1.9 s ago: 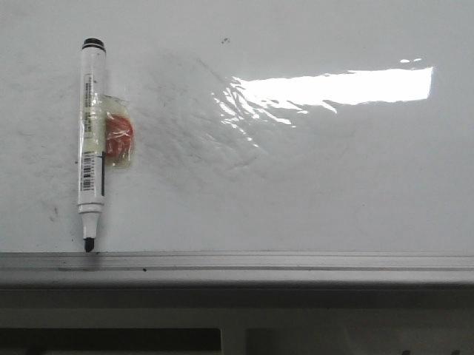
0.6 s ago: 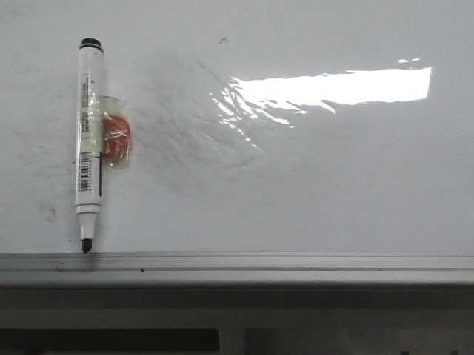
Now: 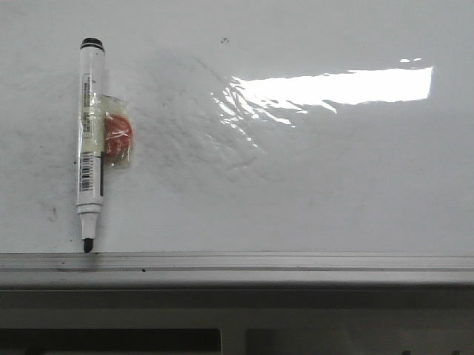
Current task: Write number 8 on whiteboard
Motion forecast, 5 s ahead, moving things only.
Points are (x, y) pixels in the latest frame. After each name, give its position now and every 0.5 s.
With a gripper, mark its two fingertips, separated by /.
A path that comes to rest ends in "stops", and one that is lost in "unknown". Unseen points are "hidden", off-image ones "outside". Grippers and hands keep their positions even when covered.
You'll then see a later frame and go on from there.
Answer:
white marker with taped red magnet: (94, 139) (94, 139) (94, 139) (94, 139) (96, 140) (104, 142) (123, 148) (147, 140) (172, 108) (176, 107) (212, 33)
left gripper: outside outside outside outside (71, 129)/(12, 145) (113, 152)/(75, 151) (134, 175)/(109, 166) (143, 182)/(124, 162) (164, 158)/(146, 124) (167, 163)/(150, 125) (75, 88)/(57, 52)
right gripper: outside outside outside outside outside outside outside outside (197, 56)/(263, 52) (162, 88)/(200, 83) outside

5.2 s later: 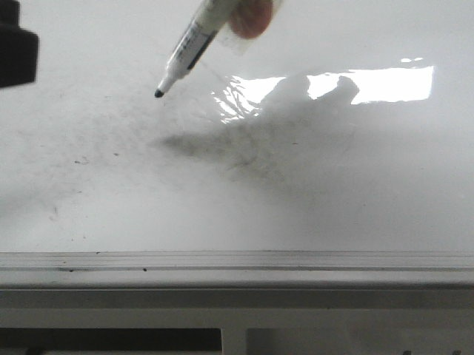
white marker with taped red magnet: (226, 4) (254, 1) (295, 31) (245, 38) (216, 13) (176, 64) (154, 70) (125, 77) (70, 114) (73, 118) (77, 121)
left gripper: (38, 58)/(19, 22) (8, 31)/(3, 4) (2, 20)/(0, 0) (2, 16)/(0, 0) (25, 32)/(18, 13) (121, 105)/(96, 70) (147, 126)/(124, 96) (124, 122)/(103, 107) (80, 145)/(63, 147) (84, 130)/(53, 144) (88, 104)/(38, 134)
right gripper: outside outside (307, 5)/(335, 7) (242, 18)/(276, 22) outside (163, 24)/(204, 29) (136, 20)/(190, 28) (108, 10)/(200, 22) (109, 16)/(204, 27) (117, 11)/(201, 22) (129, 4)/(196, 15)

